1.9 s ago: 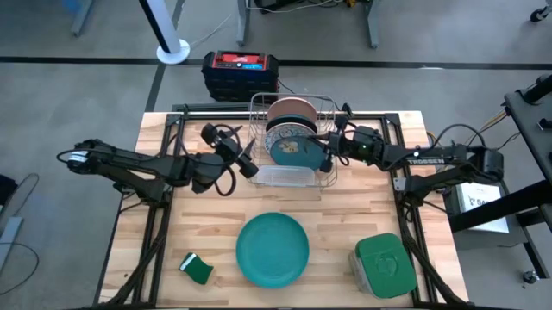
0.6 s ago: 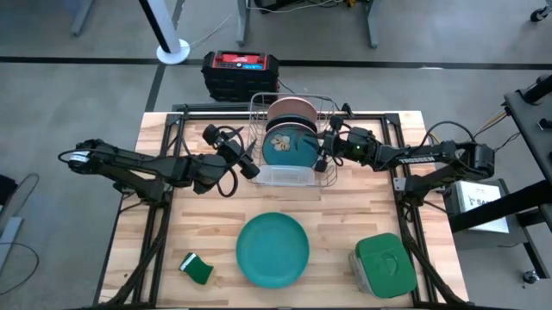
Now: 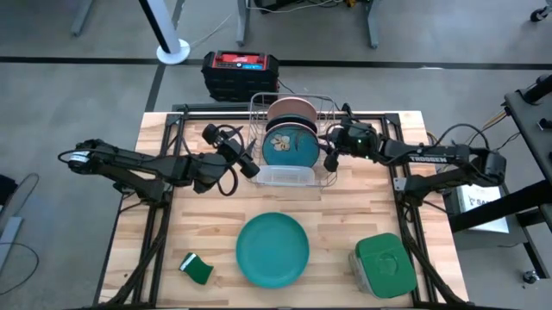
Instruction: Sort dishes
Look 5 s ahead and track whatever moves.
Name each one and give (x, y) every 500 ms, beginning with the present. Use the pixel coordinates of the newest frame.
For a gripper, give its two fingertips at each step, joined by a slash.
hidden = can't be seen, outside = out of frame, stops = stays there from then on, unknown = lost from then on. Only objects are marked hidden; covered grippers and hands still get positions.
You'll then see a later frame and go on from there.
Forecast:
robot's left gripper: (244, 127)/(255, 138) (244, 128)/(255, 139) (244, 128)/(254, 140) (244, 129)/(253, 141) (254, 141)/(260, 154) (262, 141)/(268, 153) (265, 139)/(270, 151) (269, 144)/(269, 145) (270, 143)/(271, 145) stops
robot's right gripper: (315, 144)/(318, 138) (315, 143)/(317, 138) (312, 143)/(314, 141) (310, 142)/(311, 141) (310, 141)/(310, 141) (309, 141)/(309, 141) (308, 141)/(308, 141) (308, 142)/(308, 141) (305, 140)/(306, 135) (301, 146)/(302, 138) (300, 148)/(301, 143)

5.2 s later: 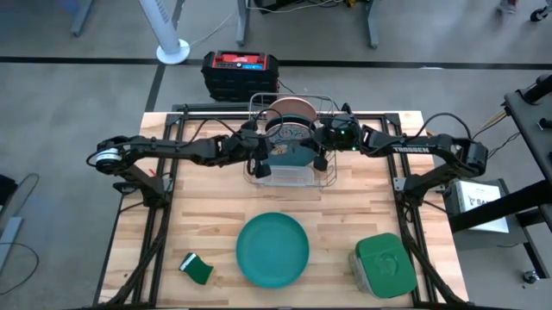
teal flower plate: (288, 155) (289, 142) (290, 128) (303, 117) (324, 106) (336, 103) (331, 110) (327, 117) (324, 124) (323, 129) (323, 130)
robot's left gripper: (274, 144)/(274, 146) (266, 137)/(269, 146) (247, 133)/(250, 145) (223, 107)/(230, 118) (216, 103)/(223, 113) (211, 92)/(217, 102) (206, 88)/(213, 98) (212, 92)/(219, 103) (219, 98)/(224, 108) stops
robot's right gripper: (300, 144)/(300, 143) (302, 139)/(302, 139) (304, 126)/(304, 126) (332, 98)/(332, 98) (354, 98)/(354, 98) (358, 101)/(358, 101) (348, 108)/(349, 108) (340, 115)/(340, 115) (337, 120)/(337, 120) (336, 124)/(336, 124) (336, 125)/(336, 125)

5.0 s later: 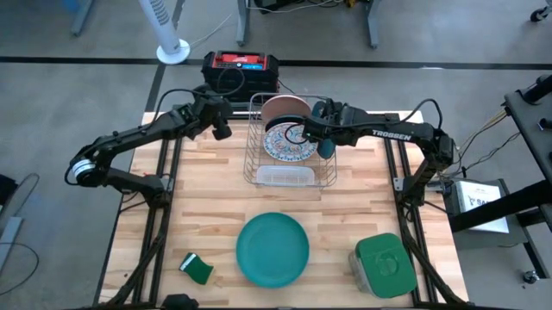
teal flower plate: (323, 130) (324, 136) (324, 138) (324, 142) (324, 145) stops
robot's left gripper: (221, 101)/(225, 112) (221, 102)/(225, 113) (221, 103)/(225, 113) (220, 103)/(225, 114) (220, 104)/(225, 114) (217, 110)/(222, 121) (221, 126)/(226, 137) (236, 177)/(237, 189) (241, 203)/(244, 214) (238, 211)/(244, 221) (243, 219)/(247, 229)
robot's right gripper: (336, 125)/(336, 125) (335, 129)/(335, 129) (333, 129)/(337, 128) (334, 132)/(341, 131) (338, 139)/(348, 137) (344, 139)/(355, 136) (350, 140)/(360, 134) (337, 165)/(343, 156) (329, 216)/(331, 205) (330, 225)/(331, 214) (330, 226)/(331, 213)

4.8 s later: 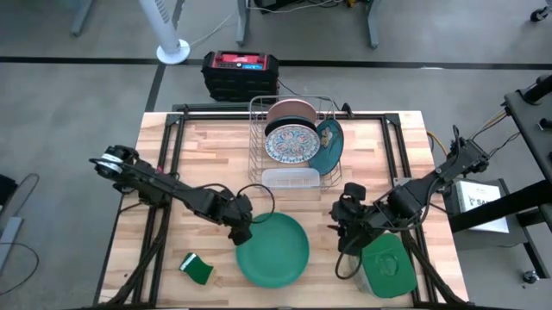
large plain green plate: (273, 250) (273, 250) (274, 248) (274, 247) (268, 253) (268, 249) (272, 239) (276, 232) (283, 233) (290, 234) (300, 212)
robot's left gripper: (240, 215)/(245, 225) (243, 218)/(249, 229) (241, 222)/(248, 234) (247, 227)/(248, 231) (252, 223)/(252, 223) (254, 213)/(254, 213) (256, 208)/(256, 209) (260, 203)/(261, 203) (275, 206)/(275, 206) (273, 207)/(276, 213) (258, 193)/(265, 211)
robot's right gripper: (330, 225)/(331, 214) (330, 226)/(331, 213) (330, 226)/(331, 213) (330, 225)/(331, 213) (329, 221)/(330, 209) (315, 229)/(317, 215) (308, 226)/(311, 209) (306, 227)/(309, 210) (304, 221)/(305, 215) (306, 218)/(306, 216) (318, 207)/(318, 204)

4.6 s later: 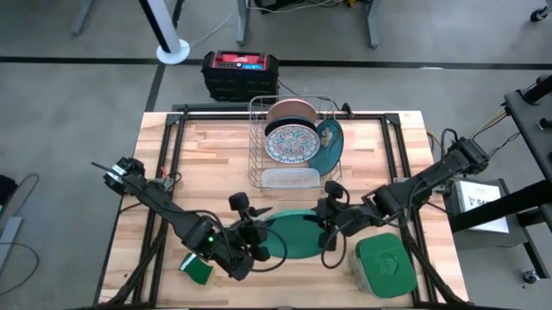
large plain green plate: (292, 234) (302, 207) (313, 180) (324, 152) (309, 144) (294, 141) (289, 152) (288, 156) (288, 156) (289, 152) (290, 146)
robot's left gripper: (272, 205)/(275, 215) (253, 189)/(260, 207) (236, 179)/(245, 196) (230, 175)/(239, 191) (231, 174)/(240, 190) stops
robot's right gripper: (306, 218)/(306, 216) (324, 204)/(324, 201) (341, 172)/(342, 170) (349, 142)/(350, 139) (331, 133)/(332, 131) (310, 131)/(311, 129) (302, 142)/(302, 140) (297, 147)/(298, 144) (297, 145)/(298, 141) (298, 141)/(302, 130) (300, 136)/(305, 121)

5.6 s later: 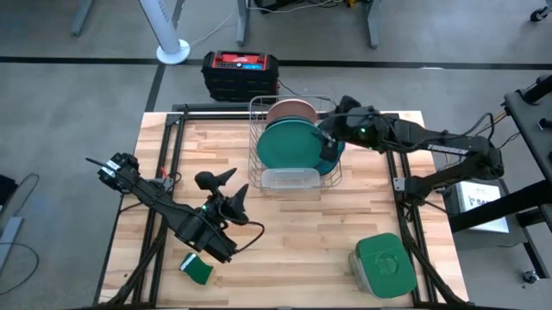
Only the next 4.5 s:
robot's left gripper: (237, 168)/(248, 182) (276, 201)/(280, 222) (287, 209)/(287, 229) (265, 186)/(267, 206) (246, 170)/(253, 188) (246, 170)/(252, 188) (245, 168)/(252, 186) (244, 168)/(252, 186) (244, 168)/(252, 186) (263, 184)/(264, 204)
robot's right gripper: (312, 134)/(318, 118) (312, 177)/(313, 161) (329, 203)/(330, 188) (332, 177)/(339, 163) (336, 150)/(344, 140) (337, 152)/(347, 142) (338, 143)/(349, 135) (333, 141)/(342, 136) (335, 142)/(343, 137) (338, 143)/(349, 134)

